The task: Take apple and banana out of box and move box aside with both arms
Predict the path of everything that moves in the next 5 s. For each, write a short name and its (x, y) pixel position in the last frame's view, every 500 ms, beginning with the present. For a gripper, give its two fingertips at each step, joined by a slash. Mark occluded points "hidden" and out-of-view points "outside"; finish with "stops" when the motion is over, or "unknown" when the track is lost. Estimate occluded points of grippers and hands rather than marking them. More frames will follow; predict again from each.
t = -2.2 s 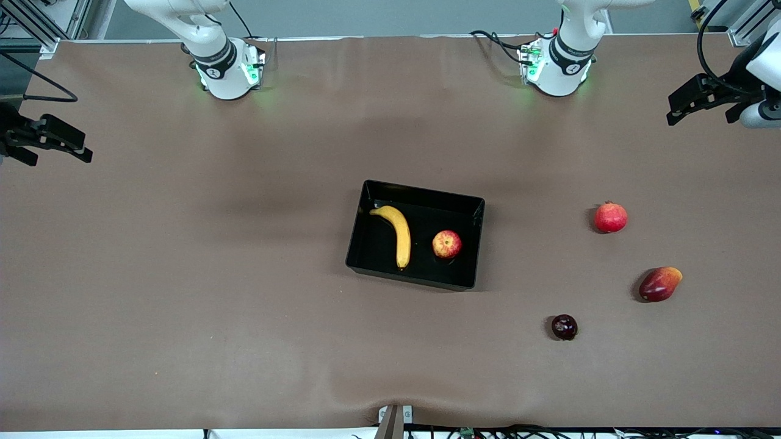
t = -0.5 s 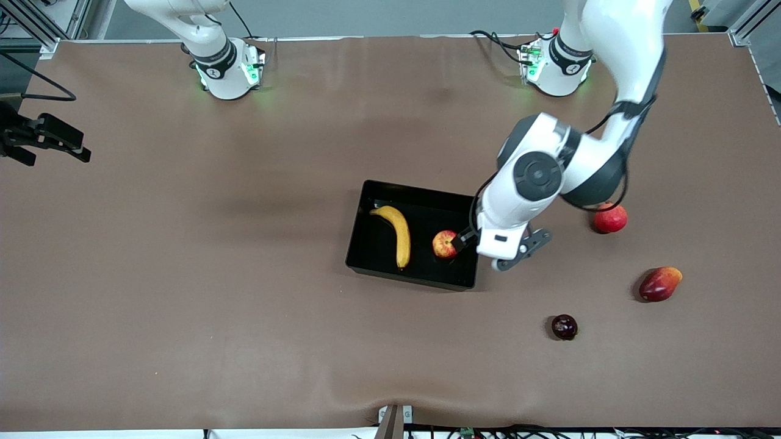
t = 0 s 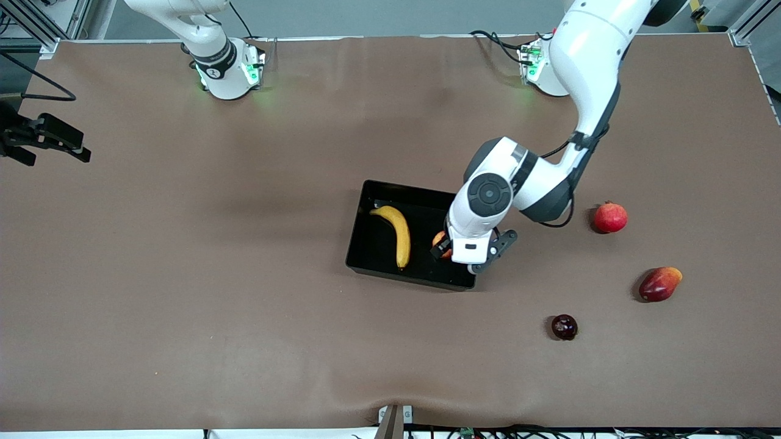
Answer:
red-yellow apple: (447, 244) (447, 244) (447, 244) (450, 242) (456, 240) (519, 237) (567, 235) (579, 238) (579, 243) (568, 249) (564, 251)
robot's left gripper: (441, 250)/(466, 227) (437, 256)/(460, 233) (435, 257)/(456, 235) (435, 258)/(453, 240) (447, 252)/(469, 234) (510, 247)/(537, 231) (563, 241)/(593, 229) (582, 244)/(608, 234) (569, 249)/(595, 240) (554, 255)/(576, 247) (553, 257)/(576, 249)

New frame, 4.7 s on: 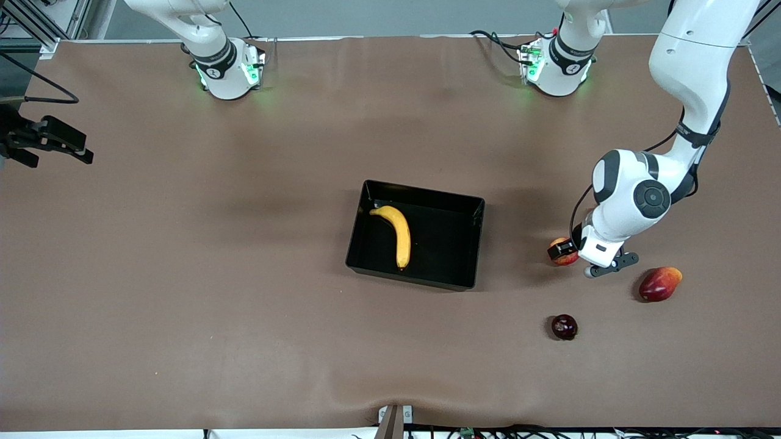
robot's left gripper: (553, 257)/(576, 249) (552, 259)/(580, 249) (564, 250)/(596, 239) (546, 243)/(580, 233) (508, 235)/(544, 227) (467, 233)/(504, 227) (427, 243)/(462, 241) (395, 239)/(429, 240) (385, 240)/(417, 242) (380, 239)/(411, 241) (387, 241)/(403, 242)
robot's right gripper: (38, 162)/(89, 159) (39, 162)/(89, 159) (39, 162)/(89, 159) (38, 162)/(89, 159) (38, 162)/(89, 159) (38, 162)/(89, 159) (40, 164)/(91, 160) (45, 168)/(94, 164) (50, 170)/(100, 166) stops

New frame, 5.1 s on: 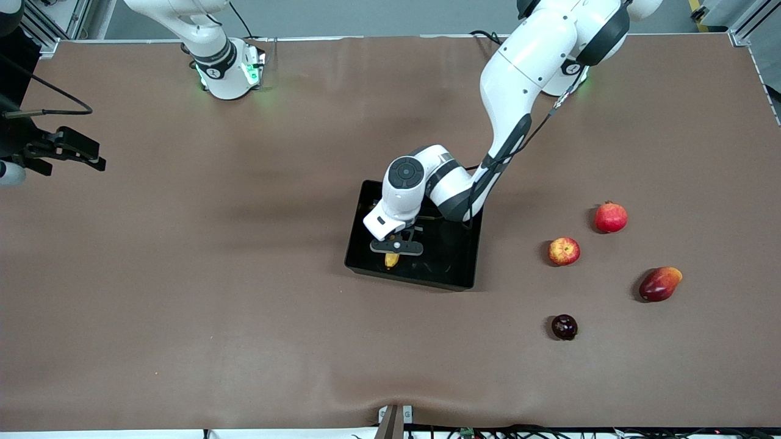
yellow banana: (393, 233) (393, 236) (417, 238) (458, 241) (501, 245) (555, 250) (608, 254) (626, 267) (628, 265) (620, 265) (621, 265)
black rectangular box: (415, 235) (414, 235) (414, 236) (414, 236) (414, 237) (414, 237) (414, 237) (419, 238) (395, 242) (308, 251) (225, 253)
robot's left gripper: (388, 241)/(401, 242) (389, 246)/(402, 247) (396, 246)/(410, 247) (438, 252)/(455, 253) (500, 256)/(516, 260) (569, 255)/(584, 264) (604, 259)/(617, 270) (618, 275)/(629, 288) (623, 272)/(631, 286) (611, 270)/(619, 282) (617, 267)/(637, 293)
robot's right gripper: (52, 170)/(102, 166) (52, 170)/(101, 166) (81, 182)/(128, 176) (163, 220)/(207, 212) (247, 244)/(286, 238) (319, 237)/(354, 236) (348, 233)/(376, 233) (360, 237)/(363, 237) (330, 242)/(332, 242) (240, 245)/(242, 245) (156, 255)/(158, 255)

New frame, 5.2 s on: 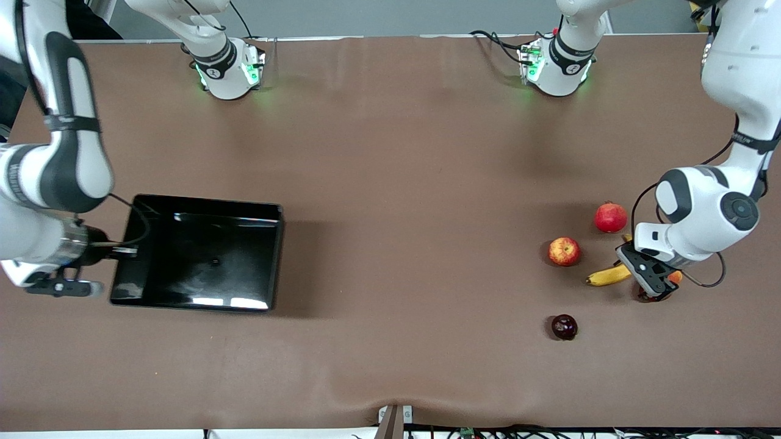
black rectangular box: (198, 254) (158, 256) (154, 261) (156, 268) stops
robot's left gripper: (619, 266)/(642, 294) (627, 248)/(657, 277) (652, 221)/(689, 250) (647, 193)/(690, 218) (656, 178)/(706, 194) (657, 166)/(709, 167) (695, 168)/(748, 161) (703, 161)/(758, 154) (711, 157)/(768, 148) (694, 145)/(750, 138) (680, 140)/(733, 134)
robot's right gripper: (134, 255)/(136, 255) (97, 259)/(98, 259) (99, 270)/(100, 270) (105, 270)/(106, 270) (80, 279)/(98, 279) (46, 274)/(87, 269) (60, 231)/(104, 226) (63, 175)/(108, 175) (57, 156)/(105, 158) (58, 154)/(106, 157) (51, 154)/(98, 157)

